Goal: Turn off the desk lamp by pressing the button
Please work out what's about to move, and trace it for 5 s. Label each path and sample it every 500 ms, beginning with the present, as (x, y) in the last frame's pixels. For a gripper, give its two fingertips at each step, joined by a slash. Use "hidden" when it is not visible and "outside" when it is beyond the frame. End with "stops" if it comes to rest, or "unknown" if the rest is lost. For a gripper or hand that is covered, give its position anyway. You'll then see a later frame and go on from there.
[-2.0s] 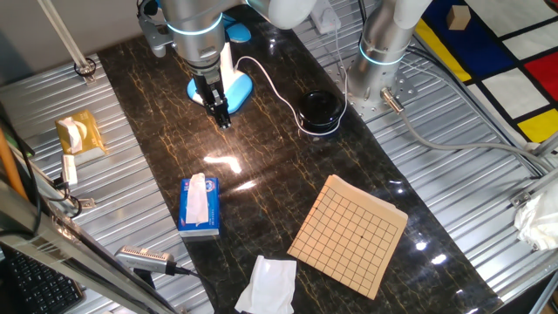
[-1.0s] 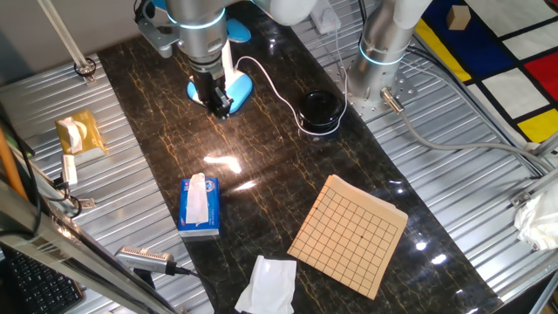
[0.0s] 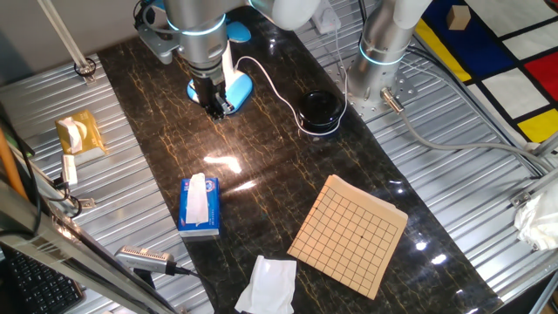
gripper: (216, 121)/(216, 121) (214, 133)/(214, 133) (203, 144)/(203, 144) (193, 147)/(193, 147) (184, 139)/(184, 139) (184, 138)/(184, 138) (189, 132)/(189, 132) (191, 124)/(191, 124) (189, 125)/(189, 125) (186, 129)/(186, 129) (188, 136)/(188, 136)

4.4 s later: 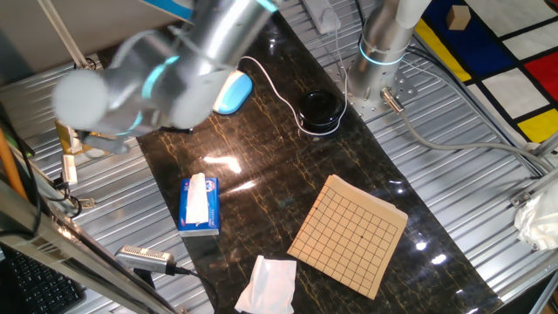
gripper: (186, 126)/(186, 126) (188, 134)/(188, 134) (192, 141)/(192, 141) (195, 142)/(195, 142) (198, 140)/(198, 140) (197, 129)/(197, 129) (197, 126)/(197, 126) (197, 119)/(197, 119) stops

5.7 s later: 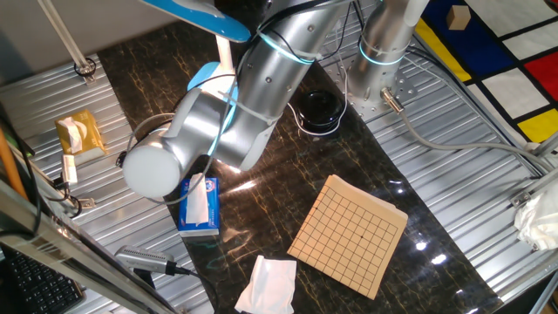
gripper: (198, 117)/(198, 117) (198, 117)/(198, 117) (199, 114)/(199, 114) (198, 106)/(198, 106) (201, 102)/(201, 102) (201, 99)/(201, 99) (204, 97)/(204, 97) stops

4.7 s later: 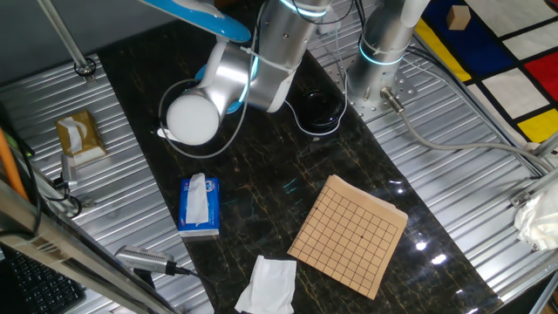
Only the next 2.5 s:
gripper: (207, 95)/(207, 95) (207, 95)/(207, 95) (208, 96)/(208, 96) (206, 89)/(206, 89) (205, 98)/(205, 98) (206, 108)/(206, 108)

